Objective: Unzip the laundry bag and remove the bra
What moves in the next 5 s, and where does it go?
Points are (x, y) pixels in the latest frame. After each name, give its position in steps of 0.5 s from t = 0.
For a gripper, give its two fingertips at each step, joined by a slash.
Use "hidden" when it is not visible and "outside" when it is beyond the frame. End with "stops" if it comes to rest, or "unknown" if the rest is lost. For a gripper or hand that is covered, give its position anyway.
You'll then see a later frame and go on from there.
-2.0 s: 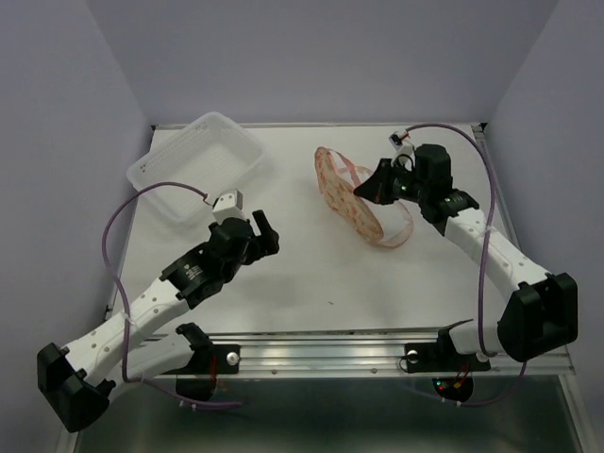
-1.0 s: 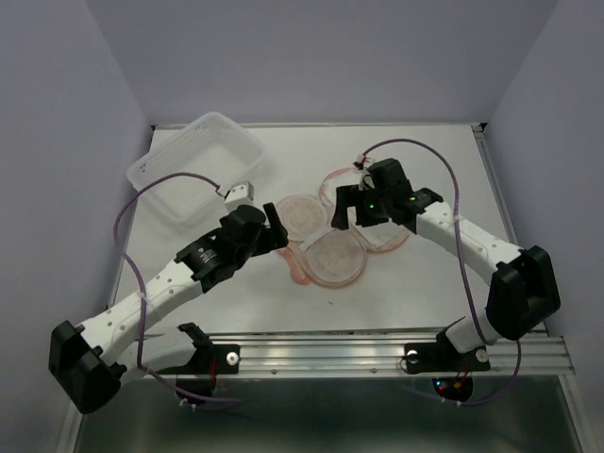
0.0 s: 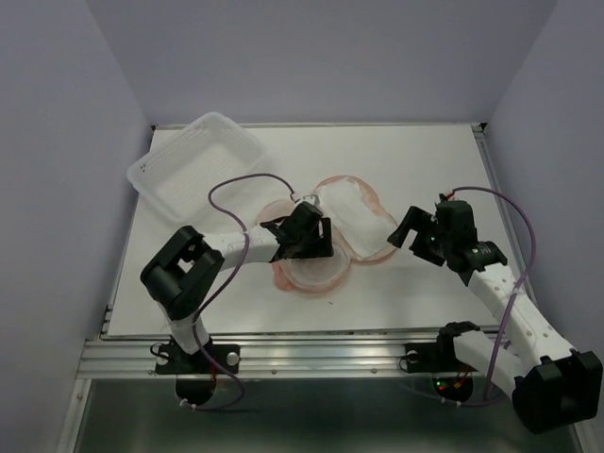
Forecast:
pink patterned laundry bag: (325, 234) (306, 248) (305, 249) (305, 249) (305, 249) (305, 249) (303, 248) (298, 247) stops
white bra: (355, 218) (342, 236) (341, 237) (341, 237) (341, 237) (341, 237) (336, 231) (316, 180) (261, 115) (195, 116) (220, 136)
robot's left gripper: (306, 253)/(331, 251) (290, 242)/(318, 238) (313, 222)/(339, 214) (295, 201)/(320, 196) (291, 204)/(308, 203) (301, 204)/(302, 204) (303, 193)/(303, 193) (304, 146)/(304, 146) (240, 67)/(240, 67) (179, 68)/(179, 68) (203, 97)/(203, 97)
robot's right gripper: (389, 237)/(416, 249) (385, 241)/(411, 253) (382, 245)/(407, 257) (380, 249)/(404, 260) (379, 250)/(403, 261) (379, 250)/(403, 262) (379, 250)/(403, 262) (379, 251)/(403, 263) (378, 252)/(402, 263) (376, 255)/(399, 265) (375, 257)/(398, 267)

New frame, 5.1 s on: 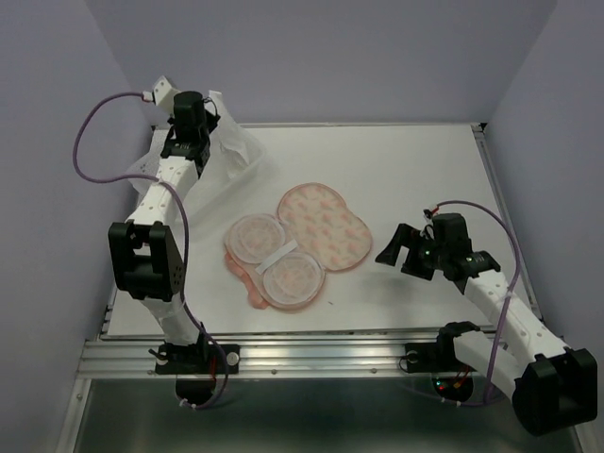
pink patterned laundry bag: (297, 246) (297, 246) (297, 246) (297, 246) (296, 246) (294, 246) (319, 229) (342, 218) (341, 230) stops
white bra: (224, 139) (203, 175) (197, 185) stops
robot's left gripper: (204, 112)/(204, 112) (183, 168)/(183, 168) (154, 187)/(171, 158) (158, 194)/(185, 172) (168, 220)/(198, 202) (168, 217)/(199, 201) (167, 214)/(199, 197) (173, 220)/(202, 202) (178, 220)/(206, 202) (177, 213)/(205, 196) (130, 202)/(167, 183)
robot's right gripper: (375, 258)/(398, 268) (371, 261)/(395, 270) (370, 259)/(394, 267) (361, 228)/(377, 234) (360, 226)/(369, 229) (358, 228)/(358, 228) (378, 186)/(378, 186) (358, 201)/(358, 201) (346, 255)/(348, 254) (335, 239)/(361, 229) (427, 155)/(470, 161)

